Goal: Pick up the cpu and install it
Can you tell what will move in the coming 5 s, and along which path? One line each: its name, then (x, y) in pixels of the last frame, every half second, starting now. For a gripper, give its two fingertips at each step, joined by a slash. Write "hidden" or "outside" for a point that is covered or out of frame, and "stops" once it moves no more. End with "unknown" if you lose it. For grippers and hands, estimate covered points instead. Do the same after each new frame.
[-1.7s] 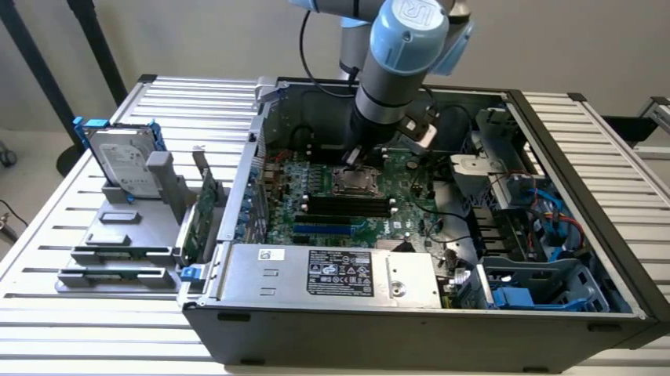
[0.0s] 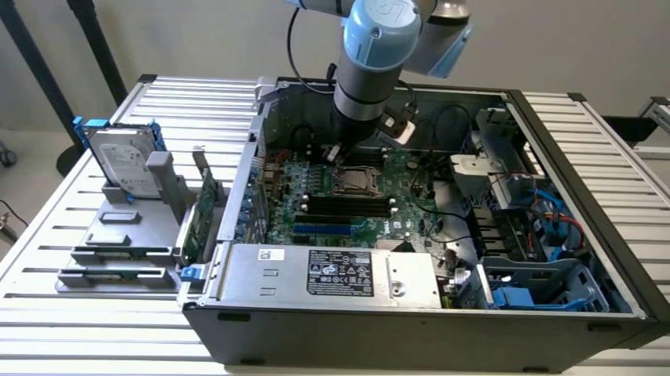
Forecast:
gripper: (342, 158)/(342, 158) (339, 157)/(339, 157) (339, 157)/(339, 157) (339, 157)/(339, 157) (339, 157)/(339, 157) (339, 157)/(339, 157) (339, 159)/(339, 158) (340, 162)/(340, 162) (340, 165)/(340, 165) (341, 169)/(341, 169) (341, 173)/(341, 172)

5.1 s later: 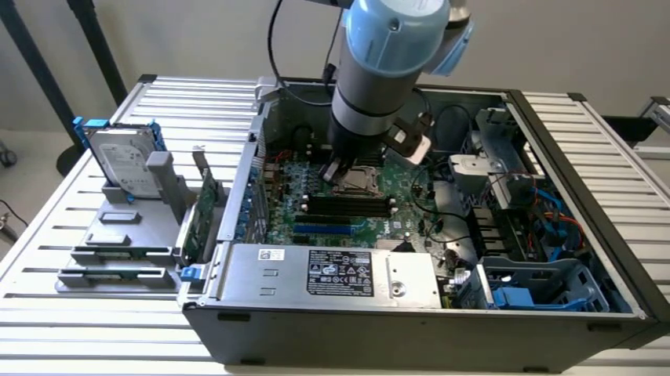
gripper: (341, 174)/(341, 174) (340, 176)/(341, 176) (339, 178)/(339, 178) (337, 180)/(337, 180) (335, 182)/(335, 182) (333, 184)/(333, 184) (331, 186)/(331, 186) stops

